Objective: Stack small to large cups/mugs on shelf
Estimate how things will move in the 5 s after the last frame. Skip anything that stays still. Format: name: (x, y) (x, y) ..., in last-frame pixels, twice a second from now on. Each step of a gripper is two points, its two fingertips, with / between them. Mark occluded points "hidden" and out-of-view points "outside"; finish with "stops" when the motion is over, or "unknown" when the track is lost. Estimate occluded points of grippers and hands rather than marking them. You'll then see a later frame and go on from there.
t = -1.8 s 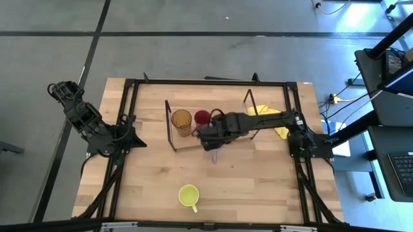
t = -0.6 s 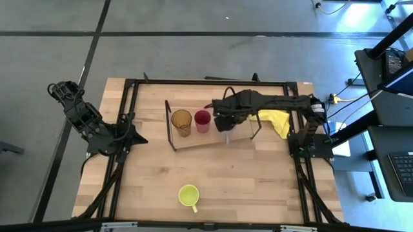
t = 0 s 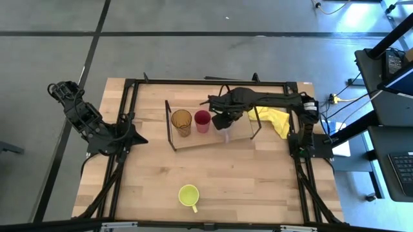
robot's right gripper: (229, 119)/(230, 118) (225, 115)/(226, 114) (226, 115)/(227, 114) (224, 116)/(227, 114) (224, 117)/(227, 114) (223, 112)/(227, 110) (209, 120)/(213, 118) (201, 173)/(204, 170) (195, 189)/(198, 186) (195, 189)/(198, 186) (195, 194)/(198, 190)

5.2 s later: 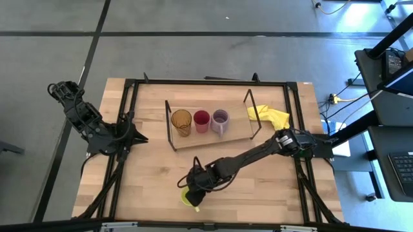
lime green mug: (190, 197) (200, 180) (209, 164) (219, 148) (229, 134) (239, 121) stops
robot's right gripper: (196, 195)/(200, 191) (201, 184)/(201, 184) (224, 162)/(224, 162) (227, 146)/(227, 146) (235, 113)/(235, 113) (250, 113)/(250, 113) (246, 117)/(246, 117) (248, 117)/(248, 117) (246, 114)/(247, 114) (245, 113)/(249, 112) (239, 97)/(244, 95)

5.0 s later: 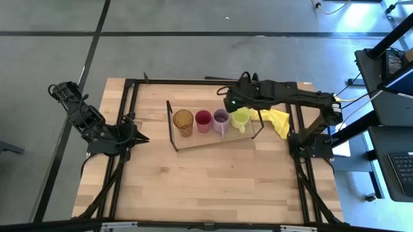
robot's left gripper: (149, 140)/(149, 141) (149, 140)/(149, 141) (139, 150)/(137, 152) (131, 131)/(130, 133) (141, 134)/(140, 136) (151, 133)/(150, 135) (159, 140)/(159, 141) stops
robot's right gripper: (239, 97)/(244, 95) (223, 109)/(227, 104) (225, 137)/(225, 129) (243, 128)/(244, 121) (260, 127)/(260, 121) (265, 128)/(264, 123) (261, 127)/(261, 122) (257, 132)/(257, 126) stops

